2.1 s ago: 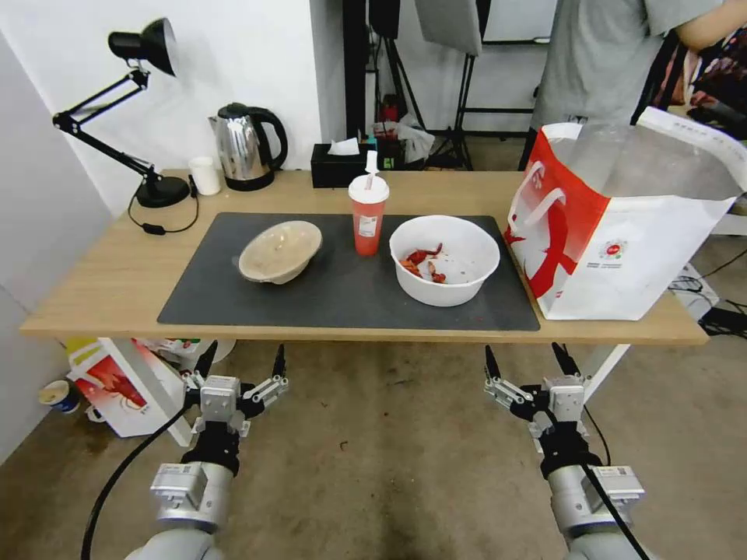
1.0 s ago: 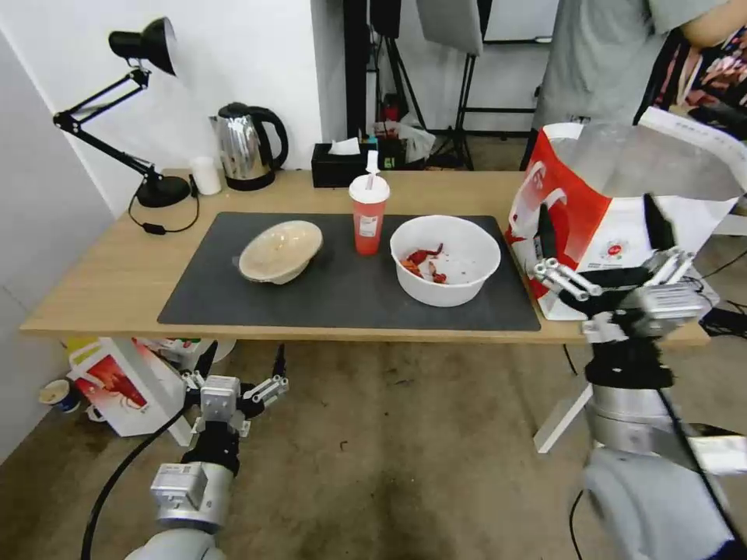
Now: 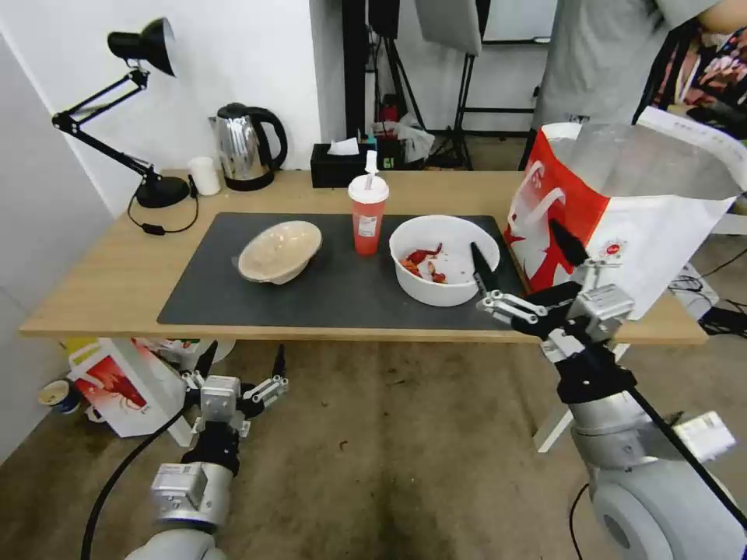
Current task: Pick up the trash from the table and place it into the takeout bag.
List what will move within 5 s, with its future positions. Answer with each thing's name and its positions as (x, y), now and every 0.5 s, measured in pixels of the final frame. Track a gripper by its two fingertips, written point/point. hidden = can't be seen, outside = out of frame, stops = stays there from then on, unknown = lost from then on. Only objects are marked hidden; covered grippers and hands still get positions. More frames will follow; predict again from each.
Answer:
robot's right gripper: (549, 222)/(473, 245) (513, 220)/(451, 249) (483, 226)/(432, 265) (455, 229)/(413, 272) (479, 218)/(440, 258) (457, 196)/(423, 237) (418, 225)/(387, 268) (419, 253)/(388, 296) (441, 234)/(408, 275) (427, 247)/(395, 283) (426, 253)/(395, 287)

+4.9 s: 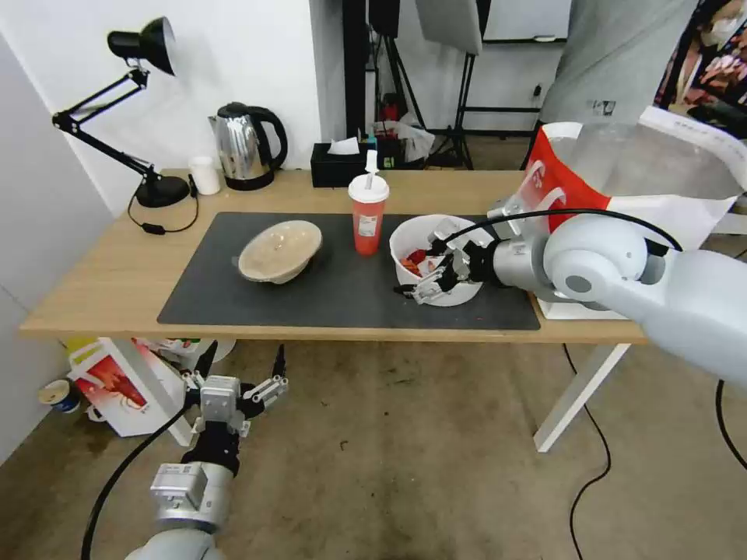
white plastic bowl with food scraps: (445, 259) (445, 259) (445, 259) (445, 259) (445, 259) (445, 259) (446, 258) (451, 256) (451, 248) (430, 222) (419, 184)
robot's right gripper: (425, 254)/(394, 289) (424, 244)/(394, 278) (424, 243)/(395, 275) (429, 254)/(400, 284) (424, 262)/(397, 290) (419, 270)/(407, 282) (416, 278)/(415, 278) (420, 275)/(420, 275) (419, 254)/(419, 254) (403, 233)/(403, 233) (399, 201)/(399, 202)

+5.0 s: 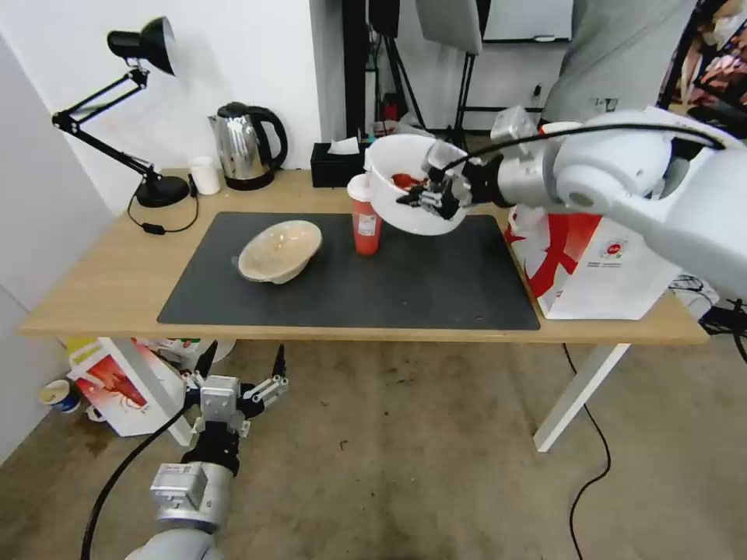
white plastic bowl with food scraps: (419, 184) (440, 143) (473, 118) (508, 96) (552, 99) (609, 102) (665, 105) (654, 113) (644, 122) (635, 128) hidden
robot's right gripper: (399, 201)/(399, 202) (419, 158)/(418, 158) (449, 131)/(449, 132) (484, 106)/(484, 106) (527, 110)/(527, 110) (584, 103)/(583, 104) (641, 116)/(641, 116) (650, 132)/(650, 132) (620, 132)/(620, 132) (616, 121)/(605, 130) (634, 102)/(595, 137)

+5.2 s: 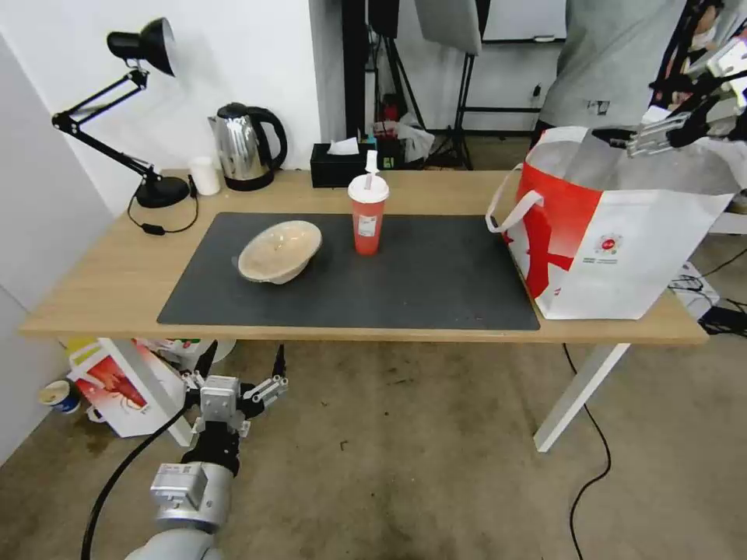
robot's right gripper: (647, 90)/(595, 134) (664, 30)/(580, 79) (607, 80)/(521, 114) (573, 128)/(494, 153) (554, 188)/(475, 206) (578, 254)/(494, 260) (597, 288)/(509, 283) (565, 318)/(481, 316) (529, 337)/(448, 341) (529, 337)/(448, 340) (509, 321)/(432, 328)

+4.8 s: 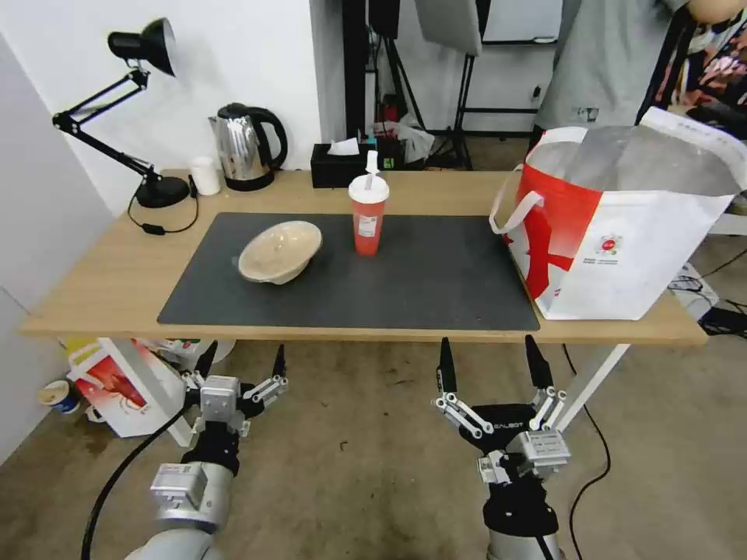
robot's right gripper: (526, 337)/(446, 340) (491, 268)/(423, 283) (466, 215)/(408, 230) (441, 211)/(390, 226) (419, 215)/(370, 231) (410, 212)/(363, 227) (407, 209)/(361, 222) (402, 213)/(357, 226) (406, 215)/(362, 228) (409, 214)/(367, 224) (407, 211)/(366, 221)

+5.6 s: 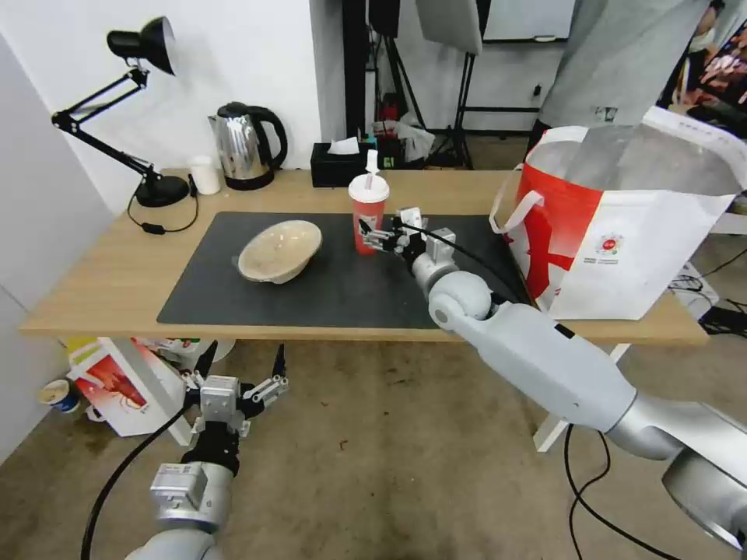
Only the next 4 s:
red drink cup with white lid and straw: (368, 211) (368, 211) (368, 211) (369, 210) (371, 205) (380, 202) (408, 195) (440, 179) (472, 147)
robot's right gripper: (401, 210)/(360, 220) (399, 210)/(359, 220) (393, 211)/(354, 221) (384, 210)/(353, 218) (374, 207)/(358, 211) (379, 207)/(376, 208) (404, 207)/(402, 209) (437, 192)/(435, 195) (466, 163)/(463, 166)

